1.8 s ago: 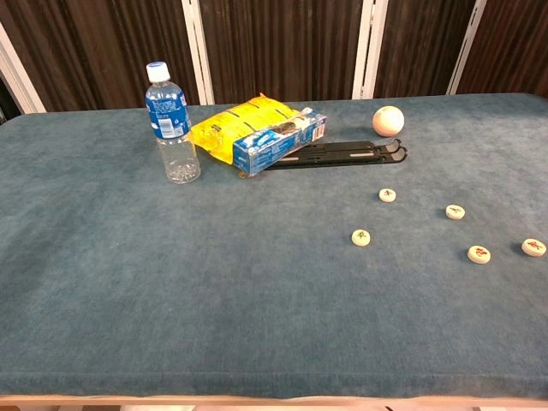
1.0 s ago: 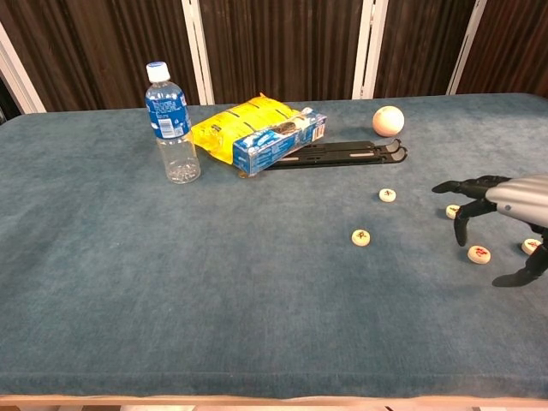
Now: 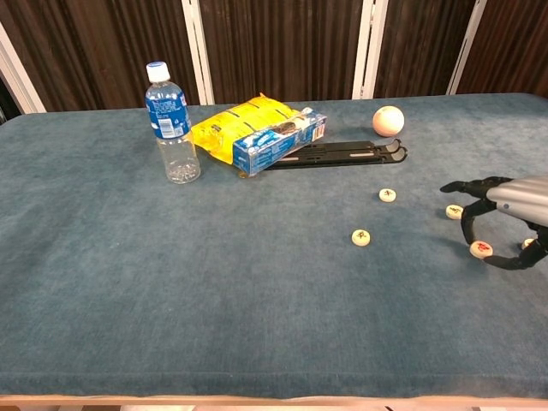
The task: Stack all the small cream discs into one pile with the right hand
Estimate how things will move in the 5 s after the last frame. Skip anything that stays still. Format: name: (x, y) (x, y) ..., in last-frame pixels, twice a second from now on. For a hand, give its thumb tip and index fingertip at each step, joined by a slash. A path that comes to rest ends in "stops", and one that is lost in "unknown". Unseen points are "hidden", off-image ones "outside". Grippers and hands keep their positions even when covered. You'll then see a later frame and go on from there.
cream disc with red character: (481, 249) (428, 189) (355, 222) (359, 228) stops
cream disc with black character: (455, 212) (455, 212) hidden hidden hidden (455, 212) (455, 212) (455, 212) (453, 210) (402, 199) (347, 192)
right robot hand: (485, 259)/(472, 243) (431, 199)/(420, 182) (357, 230)/(348, 215) (362, 237)/(352, 223) (369, 240)/(354, 222) (400, 222)/(368, 184) (468, 225)/(448, 197) (462, 220)/(452, 202) (454, 218)/(446, 204) (403, 207)/(395, 192) (348, 200)/(340, 185)

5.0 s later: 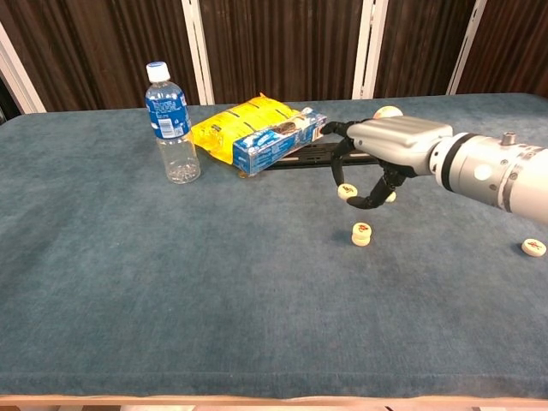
cream disc with black character: (347, 192) (356, 211) (362, 223) (362, 223) (362, 223) (363, 224) stops
right robot hand: (348, 200)/(340, 185) (358, 220)/(349, 205) (365, 230)/(354, 216) (371, 227)/(355, 211) (377, 229)/(357, 211) (379, 240)/(356, 221) (380, 244)/(357, 225) (389, 238)/(361, 212) (479, 253)/(439, 216) (538, 264)/(508, 236) (546, 260)/(524, 239)

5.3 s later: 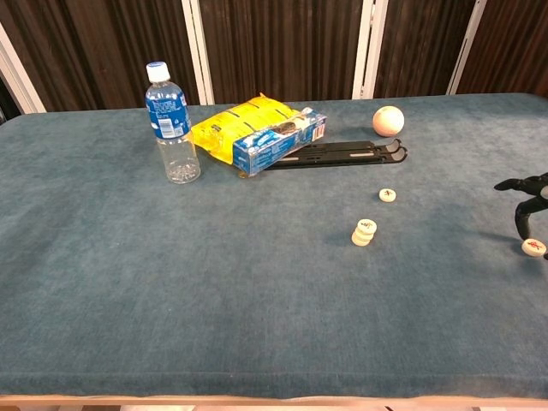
cream disc with red character: (533, 247) (535, 250) (488, 209) (378, 200) (370, 216) (369, 221) stops
right robot hand: (545, 256)/(526, 239) (543, 259)/(528, 244) (496, 218)/(482, 201) (383, 207)/(373, 193) (376, 223)/(366, 209) (377, 228)/(362, 211) (397, 201)/(380, 181) (401, 193)/(389, 175) (391, 203)/(382, 187) (388, 204)/(382, 190) (381, 202)/(376, 190)

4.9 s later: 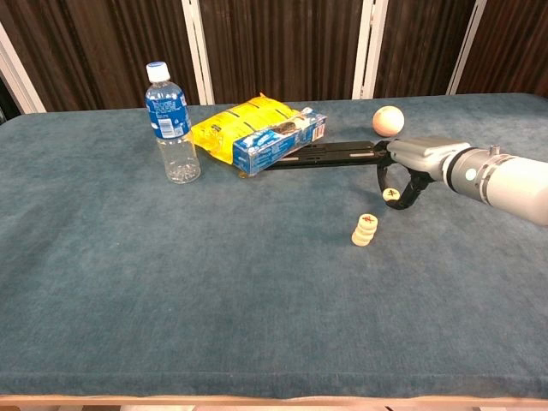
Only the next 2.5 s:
cream disc with black character: (390, 195) (356, 191) (374, 208) (369, 217) stops
right robot hand: (388, 203)/(383, 191) (355, 200)/(348, 187) (374, 219)/(365, 205) (368, 228)/(359, 215) (367, 225)/(337, 192) outside

